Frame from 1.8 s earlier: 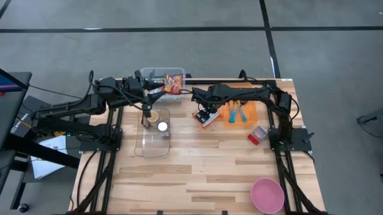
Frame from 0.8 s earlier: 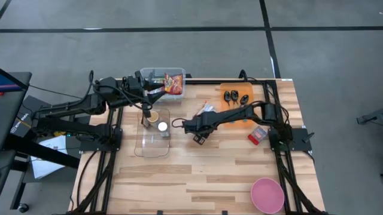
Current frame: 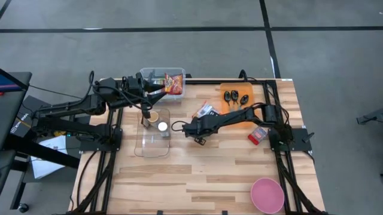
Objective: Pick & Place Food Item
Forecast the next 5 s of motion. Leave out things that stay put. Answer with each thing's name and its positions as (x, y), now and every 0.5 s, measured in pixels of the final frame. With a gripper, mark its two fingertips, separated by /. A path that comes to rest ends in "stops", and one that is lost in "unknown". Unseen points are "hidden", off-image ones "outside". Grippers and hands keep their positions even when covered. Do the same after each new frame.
orange snack bag: (207, 114) (206, 120) (206, 118) (206, 113) (205, 113) (203, 108) (202, 105) (203, 107) (203, 108) (199, 109) (181, 119)
robot's left gripper: (165, 86)/(167, 93) (166, 87)/(167, 93) (170, 96)/(171, 104) (188, 112)/(189, 122) (191, 109)/(192, 122) (191, 107)/(193, 116) (199, 104)/(201, 110) (199, 106)/(200, 109) (199, 107)/(200, 108) (197, 107)/(197, 107) (181, 105)/(181, 105)
robot's right gripper: (206, 128)/(207, 127) (208, 127)/(208, 127) (216, 118)/(216, 118) (215, 109)/(215, 109) (213, 111)/(213, 111) (210, 101)/(210, 101) (201, 103)/(201, 103) (201, 102)/(201, 102) (201, 102)/(201, 102) (200, 104)/(200, 102) (204, 102)/(204, 97)

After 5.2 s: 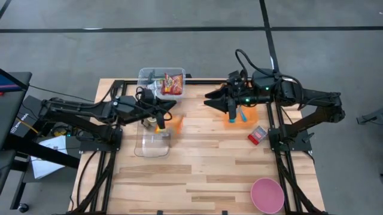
orange snack bag: (171, 126) (193, 124) (193, 124) (193, 124) (193, 124) (193, 124) (193, 124) (193, 124) (194, 123) (195, 110) (183, 92)
robot's left gripper: (177, 102)/(177, 102) (175, 98)/(175, 98) (175, 98)/(175, 98) (184, 108)/(186, 114) (198, 109)/(199, 115) (194, 121)/(195, 126) (194, 120)/(195, 124) (190, 124)/(191, 127) (194, 126)/(194, 126) (196, 111)/(196, 111) (183, 93)/(183, 93)
robot's right gripper: (205, 102)/(205, 96) (207, 101)/(208, 96) (207, 101)/(207, 96) (236, 95)/(237, 88) (242, 94)/(244, 88) (242, 97)/(244, 90) stops

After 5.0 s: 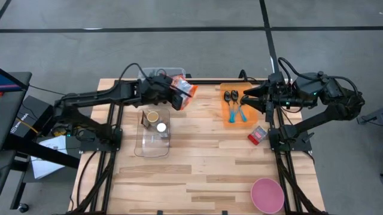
orange snack bag: (183, 92) (181, 91) (169, 78) (161, 78) (157, 82) (156, 84) stops
robot's left gripper: (183, 93)/(183, 93) (179, 91)/(179, 91) (170, 77)/(170, 77) (159, 74)/(159, 74) (155, 78)/(155, 78) (153, 85)/(153, 85) (154, 84)/(154, 84) (153, 82)/(156, 82) (165, 72)/(170, 73) (176, 75)/(176, 75) (177, 81)/(177, 81)

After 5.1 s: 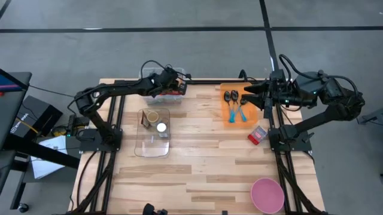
robot's left gripper: (177, 82)/(177, 82) (177, 84)/(177, 84) (175, 73)/(175, 73) (151, 81)/(151, 81) (151, 87)/(151, 87) (178, 111)/(178, 111) (180, 101)/(180, 101) (179, 99)/(179, 99) stops
robot's right gripper: (242, 95)/(244, 89) (242, 95)/(244, 89) (242, 95)/(244, 89) (242, 95)/(244, 89) (242, 95)/(244, 89) (238, 101)/(240, 95) (239, 108)/(243, 102) (256, 132)/(259, 129) (262, 141)/(262, 141) (261, 142)/(261, 142) (259, 136)/(259, 136)

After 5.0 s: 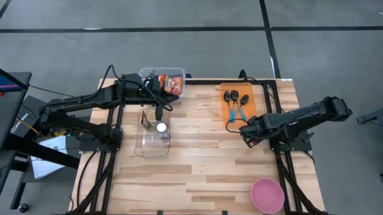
spice container with red lid: (257, 137) (254, 138) (240, 145) (239, 145) (239, 145) (239, 145) (236, 147) (223, 153) stops
robot's right gripper: (259, 136)/(259, 136) (255, 139)/(255, 139) (234, 145)/(234, 145) (232, 140)/(232, 140) (250, 143)/(254, 138) (252, 150)/(255, 141) (243, 157)/(245, 148) (230, 167)/(232, 158) (233, 167)/(236, 159) (226, 157)/(223, 142) (225, 160)/(224, 144)

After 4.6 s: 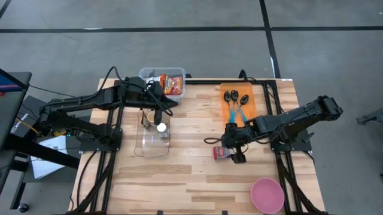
spice container with red lid: (223, 153) (223, 153) (223, 153) (220, 152) (214, 149) (208, 146) (200, 147) (195, 151) stops
robot's left gripper: (178, 104)/(178, 104) (178, 105)/(178, 105) (178, 105)/(178, 105) (178, 105)/(178, 105) (180, 115)/(179, 121) (193, 123)/(191, 139) (195, 138)/(191, 154) (194, 141)/(189, 157) (195, 144)/(190, 158) stops
robot's right gripper: (227, 157)/(223, 141) (225, 161)/(223, 146) (226, 162)/(224, 146) (225, 158)/(225, 146) (223, 159)/(222, 149) (213, 157)/(211, 149) (205, 158)/(203, 150) (201, 162)/(197, 156) (200, 162)/(196, 156) (200, 162)/(196, 156) (200, 159)/(195, 153)

